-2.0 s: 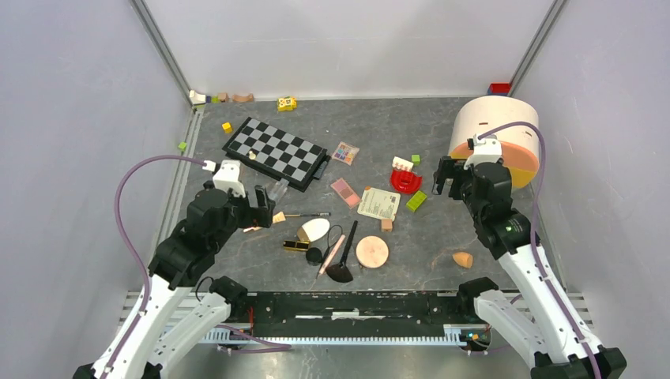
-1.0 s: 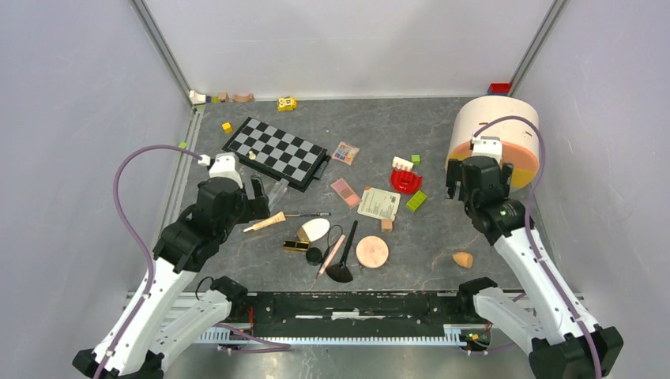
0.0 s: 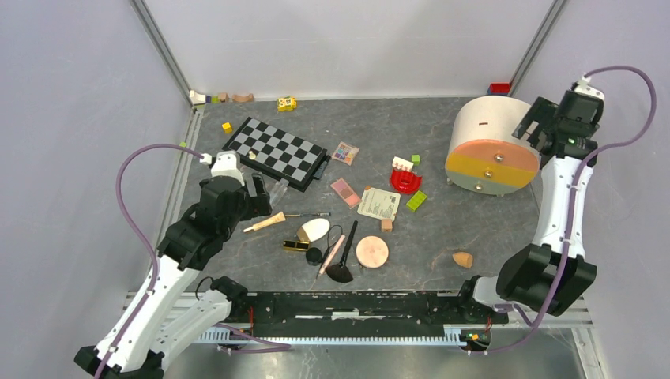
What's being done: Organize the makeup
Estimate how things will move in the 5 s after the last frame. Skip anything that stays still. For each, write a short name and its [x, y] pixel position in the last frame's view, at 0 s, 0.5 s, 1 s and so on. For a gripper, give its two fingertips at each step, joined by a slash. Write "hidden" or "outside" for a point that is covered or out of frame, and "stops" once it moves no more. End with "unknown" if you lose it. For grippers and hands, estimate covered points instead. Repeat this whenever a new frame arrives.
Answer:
rounded cream organizer with colored drawers: [493, 146] [480, 143] [457, 138] [438, 131] stops
red curved toy piece: [405, 181] [402, 181] [397, 181] [388, 180] stops
robot's right gripper: [524, 132]/[556, 147] [517, 124]/[543, 141] [477, 120]/[501, 133] [452, 110]/[476, 120] [463, 115]/[492, 124] [430, 142]/[451, 148] [430, 140]/[446, 145] [410, 164]/[432, 167] [414, 181]/[433, 184] [418, 175]/[433, 179] [422, 171]/[431, 174]

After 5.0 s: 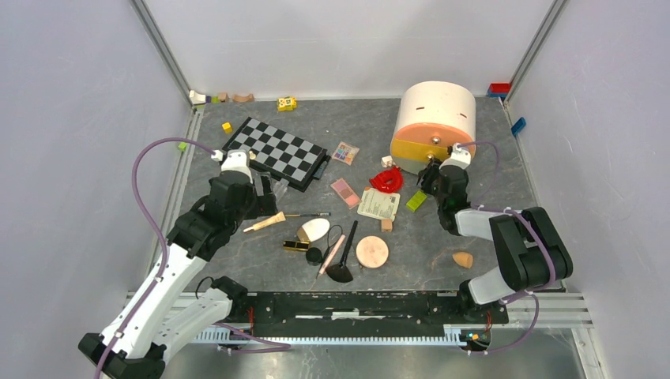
rounded cream organizer with colored drawers: [433, 130] [433, 130] [433, 130] [433, 130] [433, 130] [433, 132] [433, 137] [432, 141] [433, 144] stops
lime green rectangular brick: [417, 200] [417, 200] [417, 200] [417, 200] [417, 200] [416, 201] [415, 204] [414, 210] [413, 213] stops
robot's right gripper: [422, 171]/[431, 174] [425, 176]/[429, 177] [421, 183]/[432, 185] [416, 168]/[430, 171] [421, 170]/[428, 171] [422, 177]/[427, 178] [420, 190]/[425, 191] [418, 197]/[423, 198] [420, 203]/[425, 204] [423, 206]/[429, 207] [424, 208]/[429, 208]

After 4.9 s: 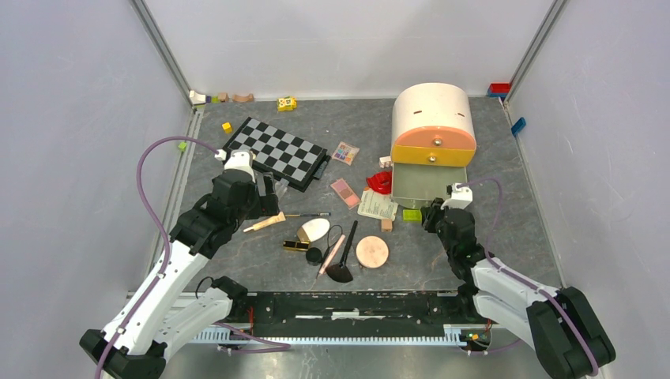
robot's left gripper: [245, 200]/[276, 198] [245, 200]/[276, 198] [245, 200]/[276, 198] [245, 200]/[276, 198] [245, 200]/[276, 198] [244, 200]/[276, 198] [245, 200]/[276, 198] [247, 201]/[278, 199] [252, 202]/[283, 201] [259, 204]/[289, 203] [267, 217]/[294, 212]
robot's right gripper: [424, 208]/[429, 208] [422, 211]/[432, 212] [423, 214]/[431, 214] [422, 213]/[425, 213] [420, 211]/[429, 211] [422, 211]/[433, 211] [420, 205]/[434, 205] [421, 200]/[437, 199] [419, 199]/[440, 197] [415, 205]/[436, 202] [414, 215]/[435, 211]

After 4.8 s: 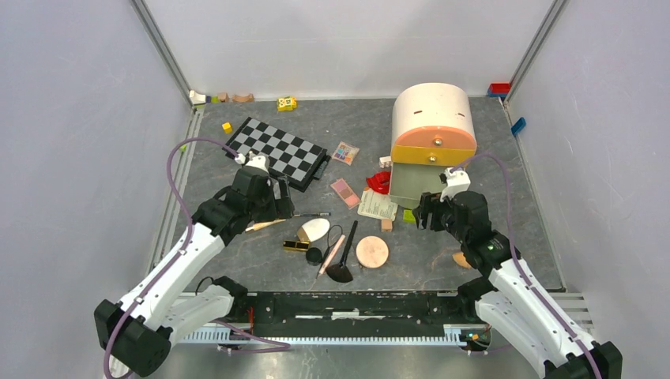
small clear bottle: [277, 192] hidden hidden [277, 192] [278, 196] [307, 196] [383, 172] [412, 168] [419, 168] [414, 171] [413, 174]
robot's left gripper: [264, 211]/[293, 207] [273, 224]/[298, 218] [260, 202]/[286, 192] [262, 189]/[287, 185] [272, 193]/[283, 192] [294, 191]/[307, 192] [374, 180]/[386, 183] [409, 175]/[420, 179] [416, 172]/[427, 175] [408, 172]/[420, 175] [401, 172]/[413, 175]
robot's right gripper: [414, 210]/[435, 207] [414, 222]/[434, 218] [411, 224]/[432, 219] [409, 226]/[429, 221] [408, 230]/[428, 224] [416, 222]/[438, 218] [444, 204]/[468, 206] [449, 206]/[473, 210] stops

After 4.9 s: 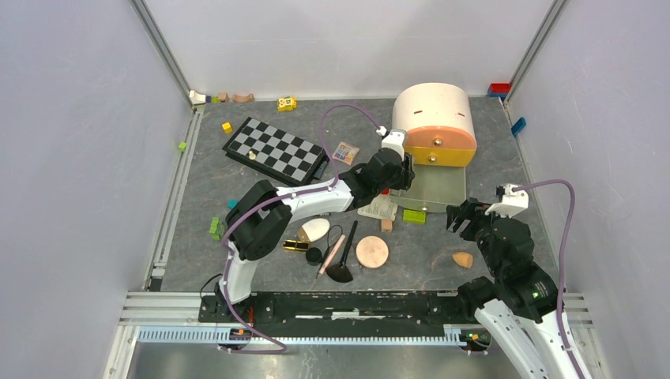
small clear bottle: [411, 173] [423, 185] [430, 188] [435, 185] [430, 182] [425, 181] [430, 181] [428, 181] [419, 181] stops
robot's left gripper: [402, 172]/[414, 175] [400, 172]/[414, 175] [397, 173]/[415, 177] [378, 164]/[400, 169] [277, 199]/[306, 197] [239, 227]/[263, 213] [232, 228]/[254, 210] [245, 234]/[261, 219] [218, 214]/[233, 194] [196, 226]/[209, 203] [223, 203]/[243, 186]
robot's right gripper: [449, 206]/[473, 210] [448, 206]/[472, 210] [448, 206]/[472, 210] [446, 208]/[470, 212] [442, 208]/[466, 211] [437, 210]/[461, 212] [436, 210]/[459, 212] [435, 211]/[458, 213] [434, 212]/[457, 214] [433, 213]/[457, 214] [425, 216]/[449, 215]

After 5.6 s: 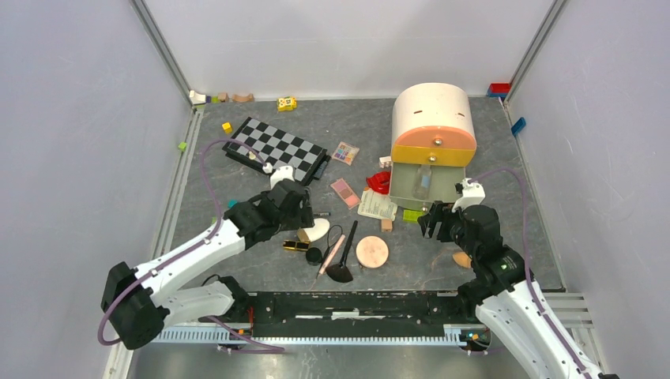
robot's left gripper: [287, 218]/[311, 215] [248, 188]/[273, 176] [232, 172]/[260, 161] [232, 175]/[260, 165] [229, 178]/[258, 170] [235, 198]/[264, 193] [241, 196]/[271, 193] [247, 199]/[276, 196] stops
robot's right gripper: [419, 218]/[441, 218] [434, 211]/[459, 212] [455, 195]/[484, 198] [456, 197]/[485, 200] [460, 199]/[489, 204] [456, 208]/[484, 220] [442, 214]/[469, 225] [420, 220]/[445, 225] [406, 230]/[425, 229] [440, 186]/[465, 191] [410, 224]/[429, 223]

